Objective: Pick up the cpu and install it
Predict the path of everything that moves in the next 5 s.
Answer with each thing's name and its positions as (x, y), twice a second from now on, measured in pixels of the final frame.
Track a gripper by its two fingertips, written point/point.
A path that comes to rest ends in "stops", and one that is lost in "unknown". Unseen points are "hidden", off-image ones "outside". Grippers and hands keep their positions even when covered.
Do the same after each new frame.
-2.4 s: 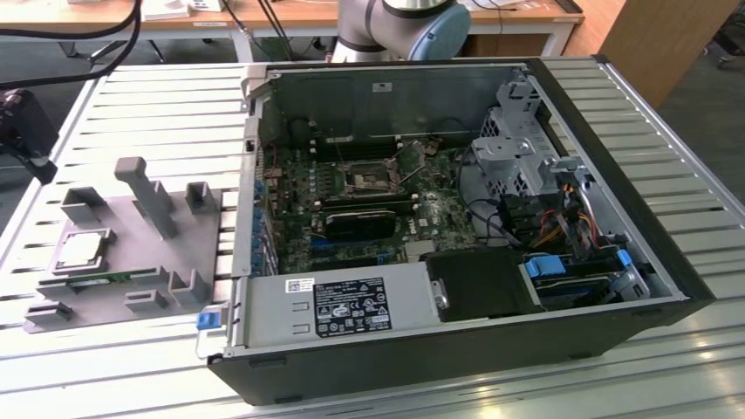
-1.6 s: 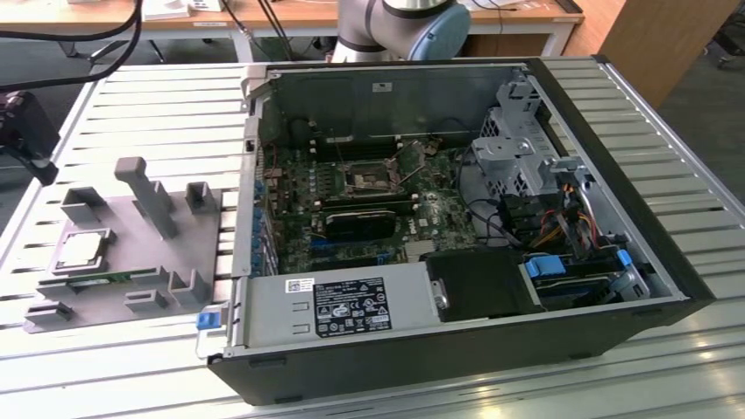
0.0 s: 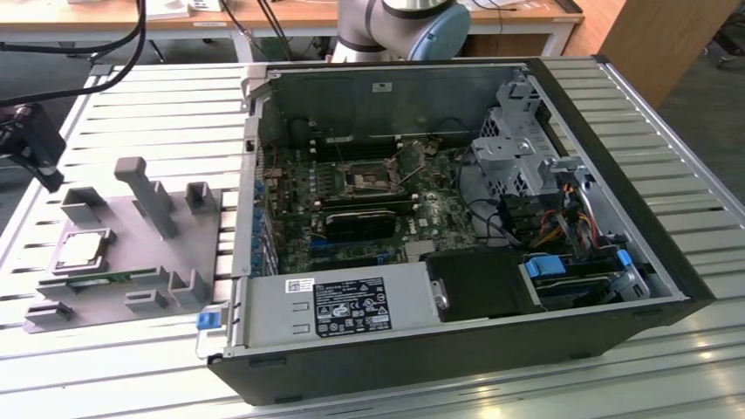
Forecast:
gripper: (68, 207)/(5, 207) (70, 209)/(7, 209) (71, 210)/(8, 210) (72, 211)/(10, 212) (73, 213)/(12, 213) (75, 214)/(13, 215) (76, 216)/(15, 216) (79, 219)/(19, 220) (82, 221)/(22, 223) (84, 222)/(22, 227) (86, 224)/(25, 229)

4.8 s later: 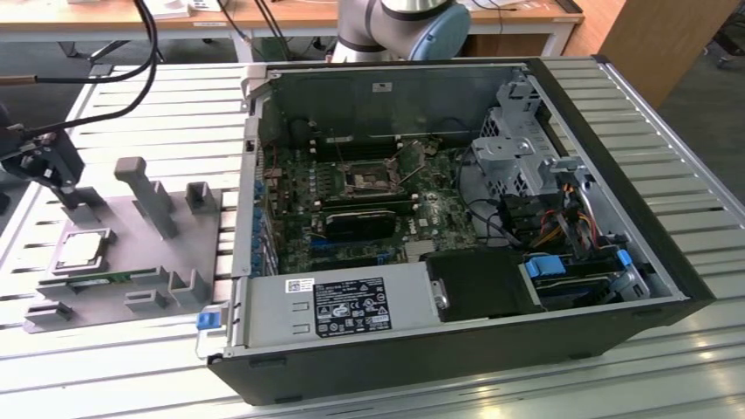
gripper: (85, 223)/(23, 228) (87, 225)/(27, 231) (89, 227)/(29, 233) (90, 229)/(30, 234) (90, 230)/(30, 236) (89, 231)/(30, 236) (90, 233)/(30, 238) (92, 235)/(33, 240) (94, 237)/(36, 243) (97, 241)/(40, 246) (100, 245)/(44, 251)

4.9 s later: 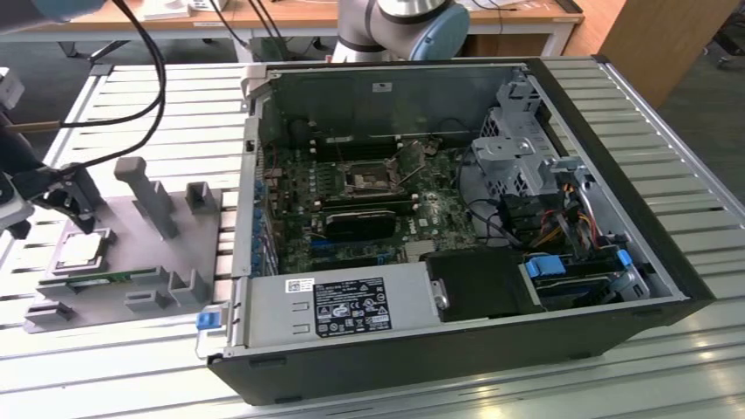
gripper: (99, 245)/(43, 250) (102, 246)/(46, 252) (104, 247)/(49, 253) (106, 250)/(53, 255) (109, 253)/(56, 259) (111, 256)/(59, 261) (112, 257)/(60, 262) (112, 257)/(61, 263) (114, 259)/(62, 264) (115, 259)/(65, 265) (114, 259)/(69, 264)

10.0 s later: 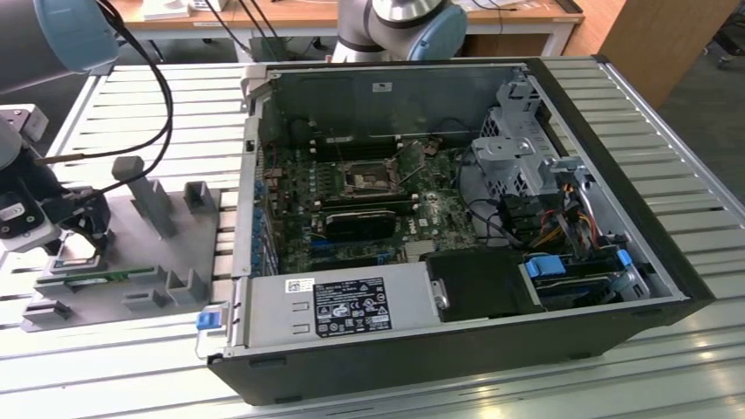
silver square CPU: (78, 248) (78, 248) (78, 248) (77, 248) (74, 245) (69, 241) (64, 236) (61, 233) (57, 230) (54, 227) (51, 225)
gripper: (110, 258)/(70, 263) (109, 258)/(69, 263) (109, 259)/(70, 263) (107, 259)/(73, 263) (103, 256)/(69, 260) (99, 252)/(64, 256) (96, 249)/(61, 253) (92, 245)/(56, 249) (90, 242)/(54, 246) (88, 240)/(51, 244) (85, 238)/(48, 242)

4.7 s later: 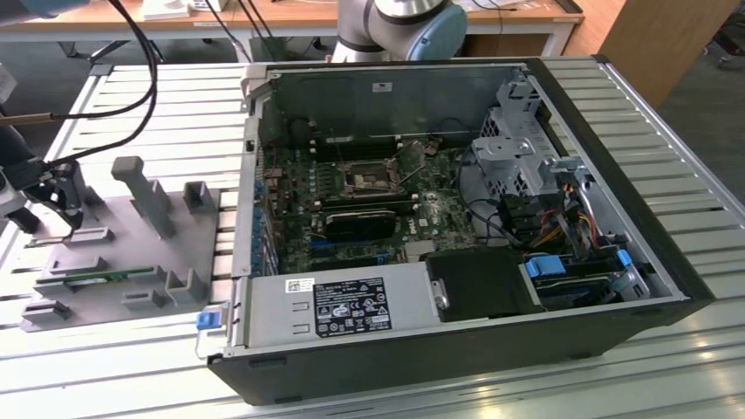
silver square CPU: (52, 226) (51, 224) (48, 222) (45, 219) (43, 217) (42, 215) (40, 214) (38, 212) (37, 209) (35, 207) (33, 205)
gripper: (87, 239)/(50, 243) (85, 237)/(48, 241) (83, 236)/(46, 240) (81, 233)/(43, 237) (79, 232)/(41, 236) (77, 230)/(39, 234) (76, 228)/(37, 232) (74, 227)/(36, 231) (73, 225)/(34, 229) (71, 223)/(31, 227) (68, 221)/(28, 225)

